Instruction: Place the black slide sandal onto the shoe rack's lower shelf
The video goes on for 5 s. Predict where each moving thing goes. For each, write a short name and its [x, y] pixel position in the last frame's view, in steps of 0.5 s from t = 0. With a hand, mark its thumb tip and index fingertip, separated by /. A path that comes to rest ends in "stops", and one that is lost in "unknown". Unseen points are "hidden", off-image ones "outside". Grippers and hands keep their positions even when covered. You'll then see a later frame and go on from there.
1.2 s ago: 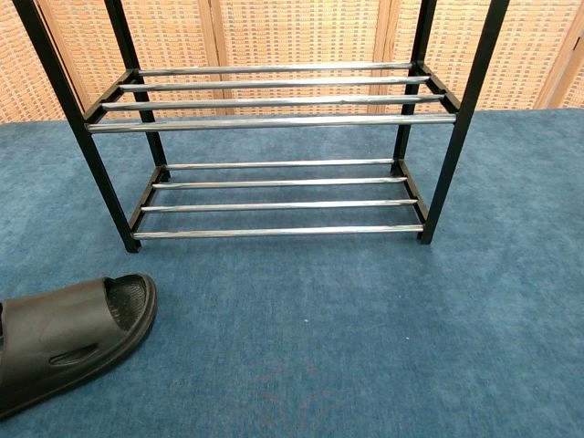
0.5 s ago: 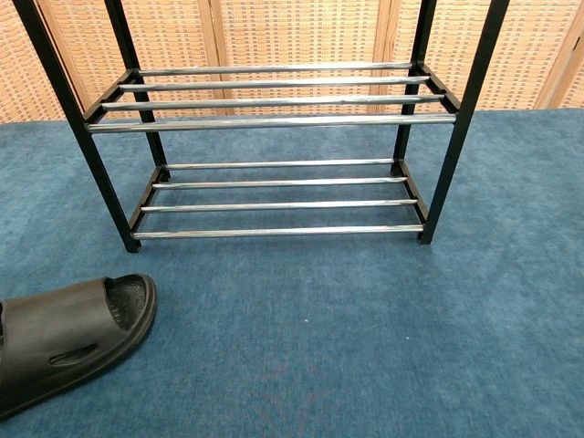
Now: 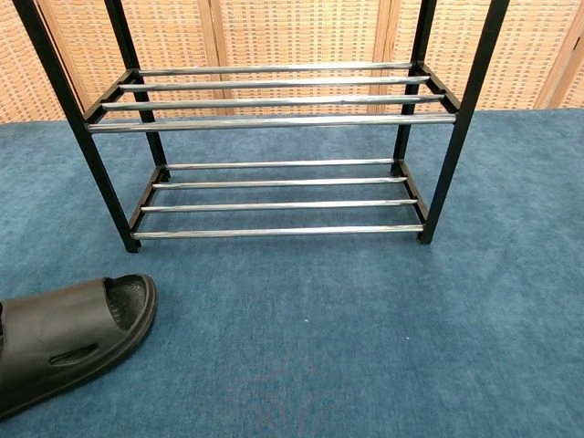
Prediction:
black slide sandal: [38, 349] [38, 349] [56, 347] [74, 350] [84, 351] [87, 351] [87, 351] [79, 359] [80, 356] [88, 341] [133, 296]
five-fingered robot hand: outside outside [0, 379]/[53, 277] [1, 409]/[122, 329] [11, 418]/[163, 370] [10, 424]/[167, 392] [8, 433]/[166, 403] [12, 436]/[144, 419] [13, 436]/[139, 426] [5, 436]/[135, 434] [56, 384]/[162, 387]

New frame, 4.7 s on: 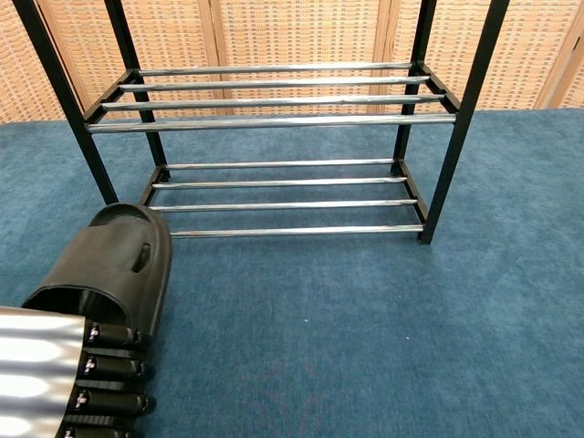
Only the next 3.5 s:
black slide sandal: [91, 333] [161, 271] [178, 232] [186, 202] [191, 196] [203, 202] stops
five-fingered robot hand: [0, 436]/[132, 436] [93, 348]/[182, 353] [125, 297]/[207, 298] [143, 259]/[221, 258] [145, 250]/[230, 252] [144, 255]/[243, 263] [78, 305]/[177, 298] [12, 249]/[85, 220]

